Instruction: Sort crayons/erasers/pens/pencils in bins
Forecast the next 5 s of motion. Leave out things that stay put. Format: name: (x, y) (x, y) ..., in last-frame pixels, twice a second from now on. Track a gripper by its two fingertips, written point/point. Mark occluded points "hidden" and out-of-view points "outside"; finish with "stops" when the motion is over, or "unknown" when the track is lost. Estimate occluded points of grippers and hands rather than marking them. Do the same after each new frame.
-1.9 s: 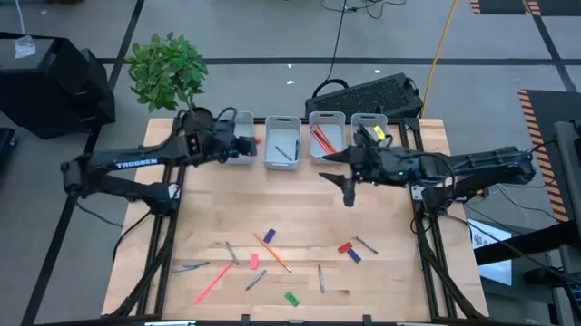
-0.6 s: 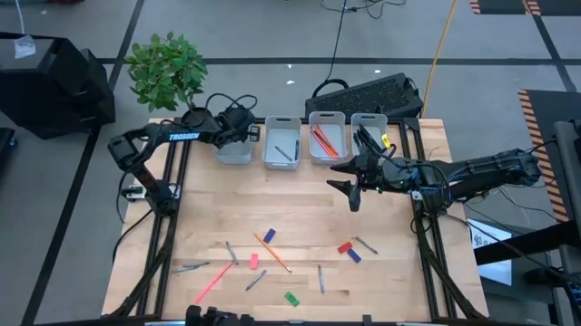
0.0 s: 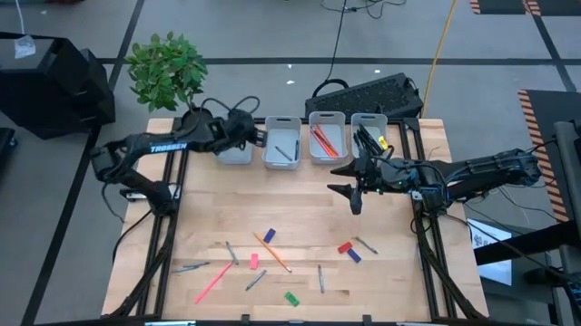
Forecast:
robot's left gripper: (250, 128)/(257, 130) (299, 160)/(304, 165) (334, 217)/(337, 225) (347, 245)/(351, 259) (340, 240)/(345, 253) (336, 245)/(338, 252) (338, 244)/(339, 248) (334, 226)/(336, 230) (321, 165)/(323, 168) (279, 125)/(281, 128) (243, 118)/(247, 121)
robot's right gripper: (328, 185)/(331, 173) (339, 182)/(342, 169) (373, 205)/(373, 192) (378, 208)/(378, 195) (376, 209)/(377, 195) (376, 208)/(377, 195) (376, 207)/(376, 194) (375, 207)/(376, 194) (373, 207)/(373, 193) (371, 208)/(371, 194) (365, 197)/(369, 184)

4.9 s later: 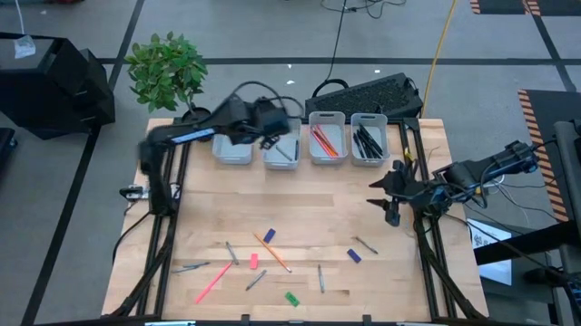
blue eraser: (354, 255) (354, 255) (354, 255) hidden hidden hidden hidden hidden hidden hidden (331, 232)
robot's left gripper: (252, 115)/(255, 118) (225, 138)/(228, 139) (227, 143)/(231, 144) (231, 142)/(238, 144) (229, 132)/(238, 136) (247, 141)/(253, 147) (268, 199)/(272, 207) (281, 211)/(285, 218) (289, 210)/(293, 217) (285, 231)/(289, 238) (309, 233)/(317, 235)
robot's right gripper: (367, 200)/(370, 187) (339, 202)/(344, 191) (322, 220)/(326, 209) (338, 250)/(342, 239) (352, 256)/(356, 244) (341, 258)/(350, 250) (350, 256)/(359, 248) (355, 262)/(363, 254) (356, 255)/(359, 252) (350, 253)/(351, 250) (338, 237)/(338, 234)

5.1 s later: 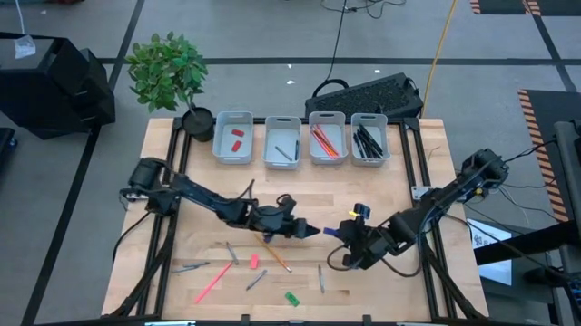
blue eraser: (331, 232) (328, 231) (328, 230) (312, 220) hidden hidden hidden (230, 148) hidden (230, 146) (230, 146)
robot's left gripper: (312, 231)/(320, 232) (332, 230)/(337, 231) (330, 230)/(330, 230) (321, 223)/(322, 224) (271, 164)/(272, 165) (242, 133)/(243, 133) (234, 142)/(237, 142) (238, 137)/(247, 138) (286, 166)/(294, 169) (287, 245)/(293, 253) (272, 234)/(279, 240)
robot's right gripper: (336, 235)/(337, 232) (333, 234)/(334, 230) (333, 234)/(334, 230) (343, 236)/(345, 224) (342, 227)/(346, 213) (337, 231)/(340, 217) (339, 210)/(343, 197) (348, 197)/(353, 184) (363, 224)/(362, 211) (378, 245)/(373, 229) (371, 239)/(369, 223)

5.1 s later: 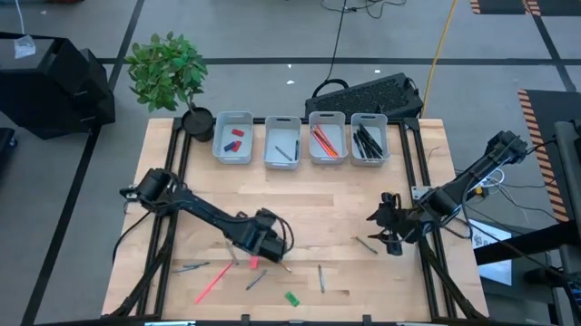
robot's left gripper: (262, 227)/(270, 233) (264, 229)/(275, 236) (266, 232)/(273, 236) (268, 233)/(271, 235) (268, 201)/(272, 204) (249, 140)/(253, 142) (230, 135)/(234, 136) (233, 142)/(237, 142) (233, 143)/(241, 146) (254, 174)/(260, 183) (255, 240)/(261, 250)
robot's right gripper: (369, 237)/(367, 221) (363, 235)/(366, 221) (364, 241)/(366, 227) (364, 242)/(366, 228) (359, 232)/(363, 220) (349, 215)/(353, 202) (339, 205)/(343, 192) (339, 204)/(344, 192) (339, 206)/(343, 194) (342, 216)/(345, 202) (339, 246)/(340, 230)

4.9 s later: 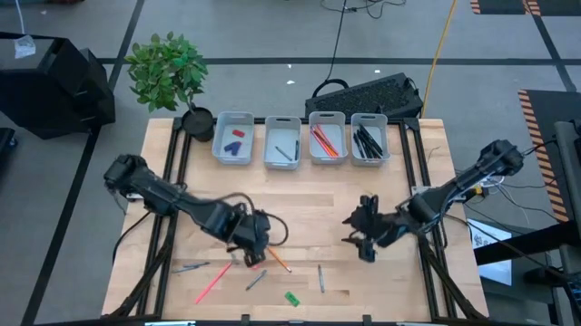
pink eraser: (254, 261) hidden hidden hidden hidden hidden hidden hidden hidden (240, 147) (241, 149)
robot's left gripper: (257, 232)/(261, 243) (251, 258)/(261, 263) (250, 257)/(261, 260) (247, 260)/(256, 261) (249, 259)/(253, 259) (235, 204)/(239, 204) (228, 136)/(232, 136) (232, 128)/(236, 128) (235, 140)/(238, 141) (232, 142)/(240, 144) (243, 146)/(254, 151)
robot's right gripper: (342, 239)/(343, 223) (334, 256)/(335, 240) (335, 258)/(336, 243) (336, 261)/(337, 245) (336, 261)/(337, 246) (336, 261)/(337, 245) (336, 260)/(337, 245) (345, 253)/(347, 238) stops

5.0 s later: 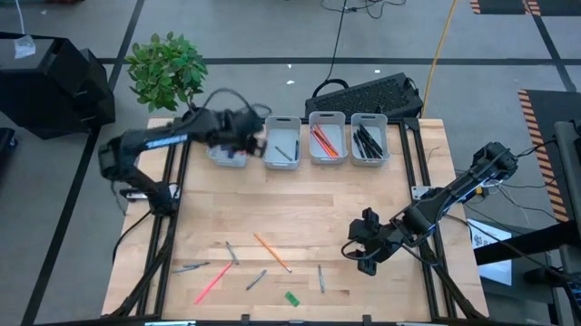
robot's left gripper: (241, 143)/(252, 147) (274, 242)/(274, 258) (289, 300)/(283, 316) (295, 292)/(288, 305) (295, 293)/(288, 303) (292, 295)/(289, 300) (294, 289)/(292, 294) (290, 237)/(290, 243) (261, 177)/(264, 181) (236, 154)/(241, 156) (216, 150)/(221, 150)
robot's right gripper: (347, 255)/(349, 240) (347, 268)/(346, 252) (341, 279)/(339, 262) (346, 279)/(344, 262) (346, 279)/(344, 262) (345, 279)/(344, 262) (343, 275)/(341, 258) (339, 267)/(337, 250) (335, 230)/(334, 213) (343, 183)/(344, 166) (350, 184)/(351, 168)

